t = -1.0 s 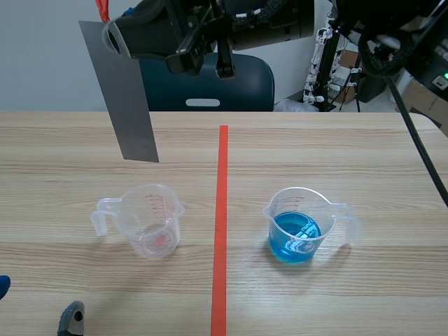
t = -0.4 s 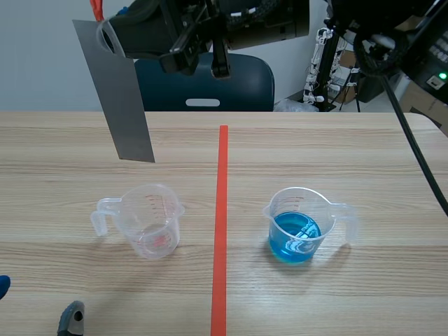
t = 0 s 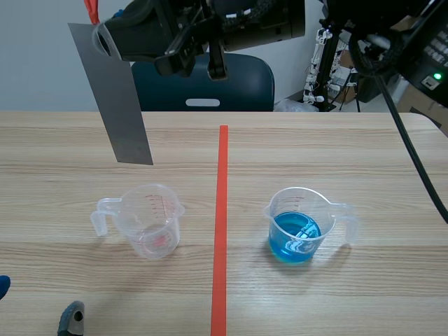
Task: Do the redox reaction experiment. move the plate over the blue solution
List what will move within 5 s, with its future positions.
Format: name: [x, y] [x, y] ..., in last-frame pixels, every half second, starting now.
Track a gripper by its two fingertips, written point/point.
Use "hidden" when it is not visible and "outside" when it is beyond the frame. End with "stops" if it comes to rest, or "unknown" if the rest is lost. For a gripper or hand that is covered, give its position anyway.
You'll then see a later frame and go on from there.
grey metal plate: [115, 95] [127, 98] [182, 97] [260, 88] [336, 55] [355, 94] [337, 104] [333, 117] stops
robot's left gripper: [4, 286]/[67, 307] [4, 286]/[67, 307] outside/[53, 324] outside outside outside [48, 175]/[48, 175] [127, 208]/[127, 208] [169, 195]/[169, 195] [193, 173]/[193, 173] [219, 168]/[219, 168]
robot's right gripper: [108, 36]/[109, 36] [126, 39]/[127, 38] [188, 41]/[188, 41] [267, 37]/[267, 36] outside [376, 39]/[376, 38] [360, 50]/[360, 49] [357, 63]/[357, 62] stops

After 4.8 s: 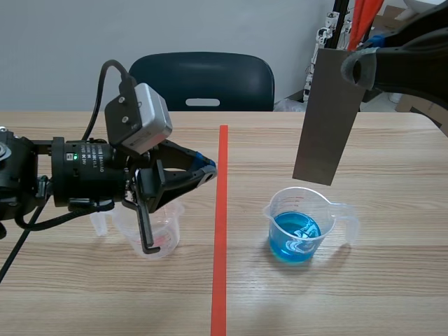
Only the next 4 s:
robot's left gripper: [210, 166]/[210, 166] [231, 176]/[231, 176] [239, 181]/[239, 181] stops

